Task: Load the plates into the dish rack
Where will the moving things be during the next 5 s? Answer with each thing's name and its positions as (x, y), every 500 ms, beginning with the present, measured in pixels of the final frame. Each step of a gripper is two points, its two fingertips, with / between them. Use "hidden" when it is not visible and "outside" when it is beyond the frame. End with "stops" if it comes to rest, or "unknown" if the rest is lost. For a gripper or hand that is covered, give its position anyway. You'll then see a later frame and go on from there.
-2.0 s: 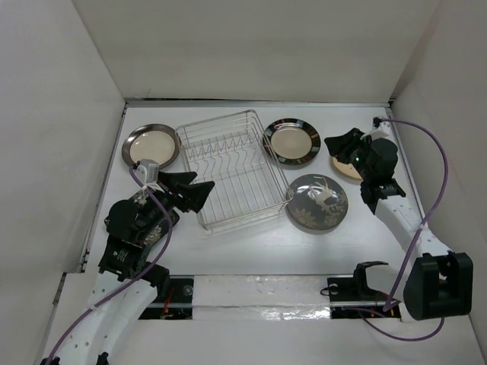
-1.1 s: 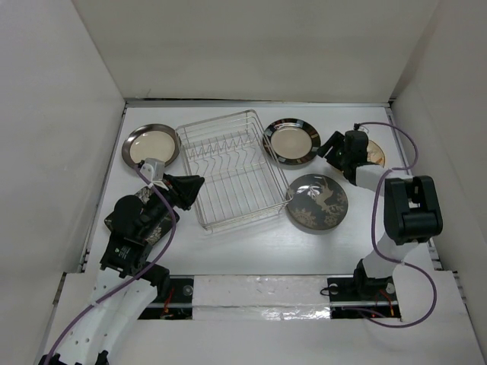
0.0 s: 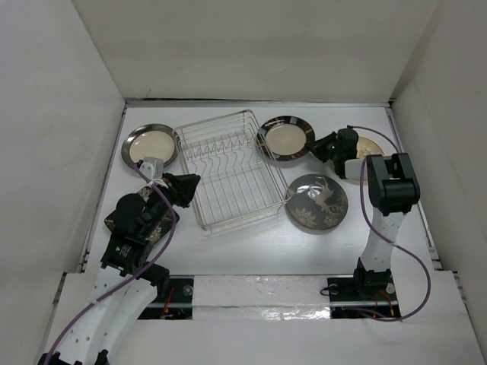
cream plate with dark patterned rim: (286, 138) (280, 131) (274, 123) (265, 127) (252, 135) stops
tan plate with bird design: (358, 157) (358, 157) (358, 157) (358, 157) (358, 157) (358, 157) (358, 157) (358, 157) (357, 155) (354, 148) (326, 83)
robot's right gripper: (308, 144)/(308, 144) (325, 123)/(325, 123) (300, 114)/(300, 114) (282, 119)/(282, 119) (263, 127)/(263, 127) (254, 128)/(269, 125) (344, 121)/(344, 121) (366, 170)/(371, 183) (359, 169)/(359, 170) (367, 166)/(367, 166) (346, 98)/(346, 98)

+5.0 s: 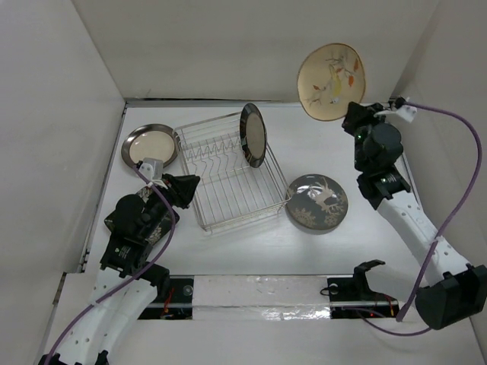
tan plate with bird design: (331, 82) (247, 92) (237, 112) (244, 127) (247, 135) (245, 141) stops
robot's right gripper: (351, 102)/(351, 102) (272, 94)/(272, 94) (257, 109)/(257, 109) (255, 120)/(255, 120) (258, 125)/(258, 125) (252, 141)/(252, 141) (242, 139)/(261, 138) (324, 167)/(324, 167) (347, 204)/(357, 216) (340, 206)/(346, 214) (341, 203)/(342, 205)

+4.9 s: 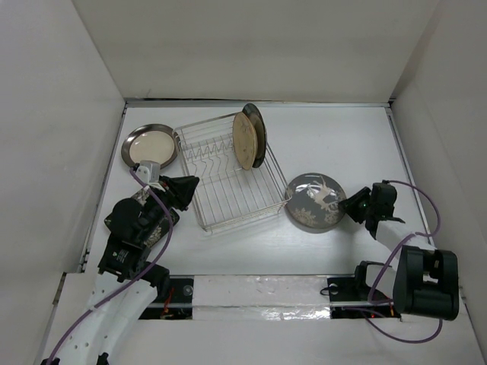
gray plate with deer design: (316, 201) (331, 187) (335, 162) (288, 120) (239, 113) (239, 118) (240, 123) (239, 130) (238, 140) stops
robot's left gripper: (195, 176)/(198, 177) (196, 176)/(199, 177) (196, 176)/(199, 177) (196, 176)/(199, 177) (195, 175)/(198, 176) (194, 176)/(198, 176) (194, 175)/(197, 176) (194, 175)/(197, 176) (192, 175)/(196, 175) (181, 170)/(185, 170) (154, 168)/(165, 158)
robot's right gripper: (340, 203)/(343, 207) (349, 198)/(349, 199) (371, 160)/(371, 161) (311, 105)/(312, 105) (257, 94)/(257, 94) (250, 98)/(250, 98) (248, 104)/(248, 104) (239, 122)/(239, 122) (232, 124)/(248, 118) (232, 127)/(232, 127) (260, 166)/(261, 166)

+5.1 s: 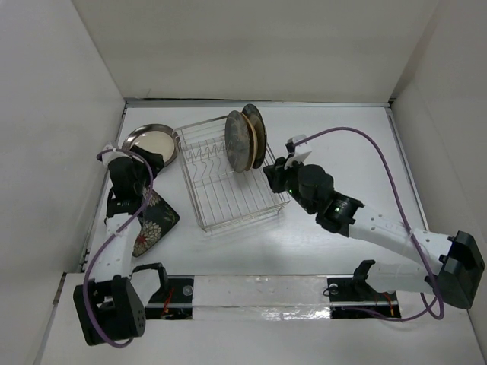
cream plate with silver rim: (151, 147) (151, 147) (151, 146) (150, 145) (146, 140) (139, 122) (150, 115) (189, 143) (200, 152) (213, 149) (231, 128)
robot's left gripper: (147, 168)/(159, 154) (128, 174)/(136, 159) (133, 170)/(138, 159) (136, 159)/(137, 156) (121, 151)/(122, 148) (102, 138)/(104, 135) (129, 129)/(130, 127) (161, 145)/(162, 144) (168, 153)/(169, 152) (163, 152)/(175, 145) (183, 158)/(201, 158)
robot's right gripper: (264, 167)/(266, 166) (275, 163)/(281, 161) (276, 163)/(281, 162) (277, 163)/(282, 161) (277, 163)/(282, 161) (278, 160)/(291, 156) (247, 146)/(266, 137) (218, 143)/(235, 134) (218, 141)/(218, 141) (234, 134)/(235, 134) (242, 112)/(243, 111)

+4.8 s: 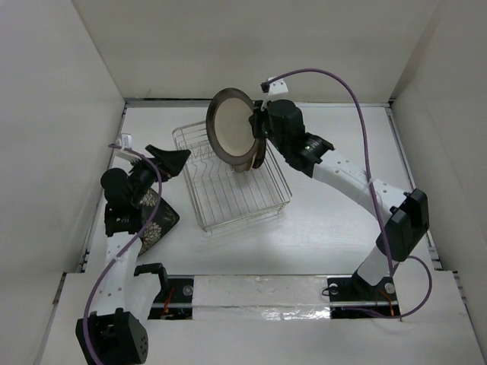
cream plate with dark patterned rim: (253, 135) (253, 135) (253, 135) (253, 135) (253, 135) (253, 135) (253, 135) (254, 135) (258, 134) (263, 132) (266, 131)
gray plate with deer design: (238, 141) (238, 141) (238, 141) (238, 141) (238, 141) (238, 141) (238, 141) (239, 141) (244, 140) (248, 137) (251, 136)
cream plate with silver rim: (233, 126) (229, 130) (231, 129) (230, 131) (229, 133) (230, 136) (230, 139) (228, 141) (231, 140) (235, 138) (238, 137)
wire dish rack: (232, 170) (232, 170) (232, 170) (232, 170) (232, 170) (232, 170) (232, 170) (233, 170) (236, 169) (241, 167) (244, 166)
robot's left gripper: (173, 155)/(189, 150) (186, 157)/(193, 157) (183, 158)/(184, 158) (180, 160)/(181, 160) (180, 162)/(182, 162) (180, 162)/(182, 162) (177, 166)/(180, 165) (180, 173)/(187, 171) (188, 170)/(194, 168) (195, 168)/(211, 164) (155, 136)/(164, 133)
robot's right gripper: (248, 118)/(250, 117) (239, 118)/(241, 117) (241, 114)/(243, 114) (240, 117)/(242, 117) (242, 118)/(244, 118) (245, 122)/(247, 121) (240, 128)/(241, 127) (233, 137)/(237, 136) (234, 142)/(250, 137) (246, 120)/(257, 117) (204, 157)/(204, 157)

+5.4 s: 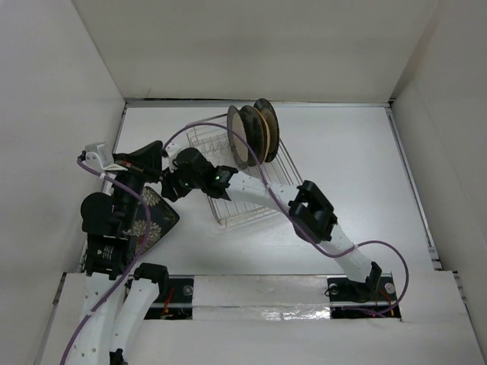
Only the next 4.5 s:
black square floral plate: (142, 221) (142, 221) (140, 223) (140, 226) (147, 218) (162, 159) (203, 136) (225, 130) (222, 144) (219, 148)
robot's left gripper: (159, 140)/(160, 140) (175, 150)/(178, 151) (176, 150)/(181, 151) (174, 152)/(179, 153) (163, 150)/(175, 151) (151, 143)/(167, 145) (164, 150)/(180, 153) stops
robot's right gripper: (162, 195)/(171, 187) (159, 201)/(171, 192) (158, 215)/(168, 208) (159, 216)/(159, 216) (164, 209)/(164, 209) (194, 142)/(194, 142) (249, 114)/(249, 114) (241, 121)/(241, 121) (235, 128)/(235, 128) (216, 139)/(224, 134)

